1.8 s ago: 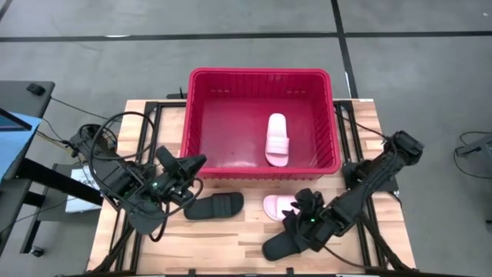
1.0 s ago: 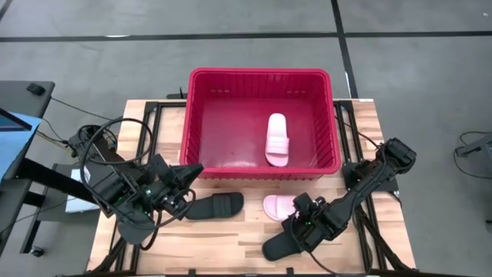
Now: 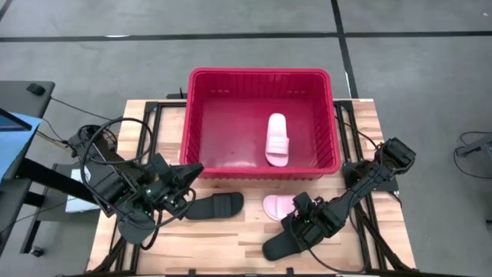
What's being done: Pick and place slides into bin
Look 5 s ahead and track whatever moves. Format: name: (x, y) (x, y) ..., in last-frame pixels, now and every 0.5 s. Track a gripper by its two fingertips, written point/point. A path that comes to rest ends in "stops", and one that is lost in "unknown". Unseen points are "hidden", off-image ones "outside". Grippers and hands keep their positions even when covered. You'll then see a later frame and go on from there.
pink slide sandal: (291, 208) (291, 208) (301, 201) (310, 195) (314, 177) (317, 141) (307, 134) (297, 124) (291, 115) (295, 114) (298, 116)
robot's left gripper: (203, 165)/(203, 167) (203, 165)/(204, 167) (203, 165)/(203, 167) (203, 165)/(203, 166) (203, 165)/(203, 166) (202, 164)/(203, 166) (204, 163)/(206, 165) (208, 154)/(209, 156) stops
robot's right gripper: (288, 215)/(297, 209) (290, 214)/(290, 214) (293, 216)/(293, 216) (308, 212)/(308, 212) (305, 188)/(305, 188) (311, 155)/(311, 155) (317, 151)/(317, 151) (300, 132)/(300, 132) (299, 122)/(299, 122) (302, 121)/(302, 121) (303, 121)/(303, 121)

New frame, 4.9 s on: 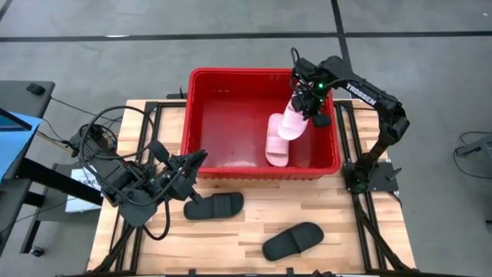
pink slide sandal: (297, 115) (303, 122) (305, 129) (305, 136) stops
robot's right gripper: (304, 120)/(304, 120) (312, 128)/(312, 128) (312, 135)/(312, 135) (312, 140)/(312, 140) (319, 143)/(319, 143) (319, 143)/(319, 143) (319, 143)/(319, 143) (319, 141)/(318, 140) (317, 140)/(316, 139) (315, 138)/(314, 136) (314, 138)/(313, 136)

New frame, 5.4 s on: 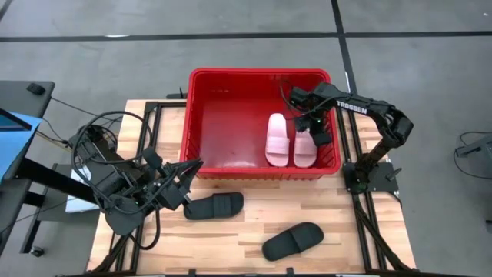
robot's left gripper: (202, 159)/(203, 161) (202, 159)/(203, 161) (201, 159)/(203, 161) (201, 159)/(203, 161) (205, 164)/(206, 166) (183, 145)/(184, 148) (192, 169)/(192, 171) (187, 187)/(187, 190) (184, 198)/(184, 200) (185, 198)/(184, 201) (179, 192)/(178, 194)
robot's right gripper: (314, 138)/(311, 133) (313, 131)/(310, 124) (301, 115)/(299, 108) (286, 105)/(287, 97) (279, 128)/(277, 121) (295, 155)/(290, 146) (293, 162)/(292, 154) (278, 214)/(275, 205) (271, 220)/(269, 210) (290, 200)/(290, 190) (286, 216)/(283, 208)

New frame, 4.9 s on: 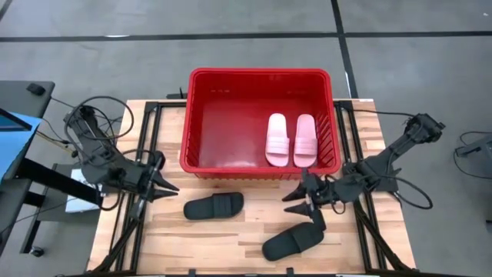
robot's left gripper: (180, 192)/(179, 194) (180, 192)/(180, 194) (177, 195)/(176, 197) (169, 213)/(169, 215) (175, 216)/(174, 220) (184, 213)/(183, 223) (184, 218)/(183, 228) (189, 212)/(188, 222) (205, 206)/(210, 212) (212, 208)/(218, 213) (215, 218)/(221, 222)
robot's right gripper: (285, 211)/(283, 202) (290, 225)/(287, 217) stops

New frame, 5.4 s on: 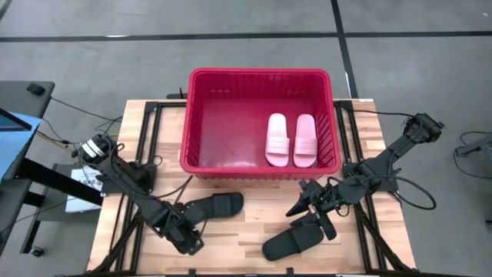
black slide sandal: (214, 206) (214, 206) (214, 206) (214, 206) (214, 206) (214, 205) (215, 210) (203, 225) (208, 222) (215, 207) (211, 173)
robot's left gripper: (195, 228)/(199, 235) (185, 219)/(192, 224) (179, 208)/(187, 212) (179, 206)/(187, 210) (183, 210)/(190, 213) (183, 210)/(188, 213) (184, 213)/(184, 213) (172, 215)/(172, 215) (177, 210)/(177, 210) (190, 198)/(190, 198) (182, 148)/(182, 148)

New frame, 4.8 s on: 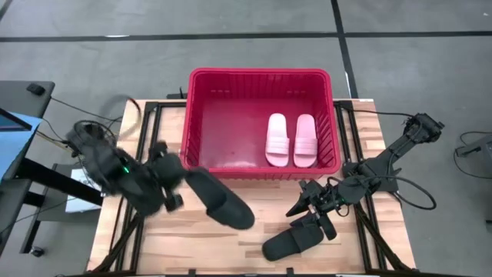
black slide sandal: (219, 199) (204, 150) (204, 123) (210, 110) (210, 119) (211, 128) (212, 136) (213, 138) (214, 141) (217, 144) (217, 144)
robot's left gripper: (190, 173)/(190, 173) (171, 121)/(171, 121) (182, 96)/(182, 96) (192, 77)/(192, 77) (200, 80)/(200, 80) (208, 102)/(208, 102) (211, 113)/(211, 113) (211, 117)/(211, 117) (212, 114)/(212, 116) (212, 111)/(211, 116) (210, 100)/(209, 106)

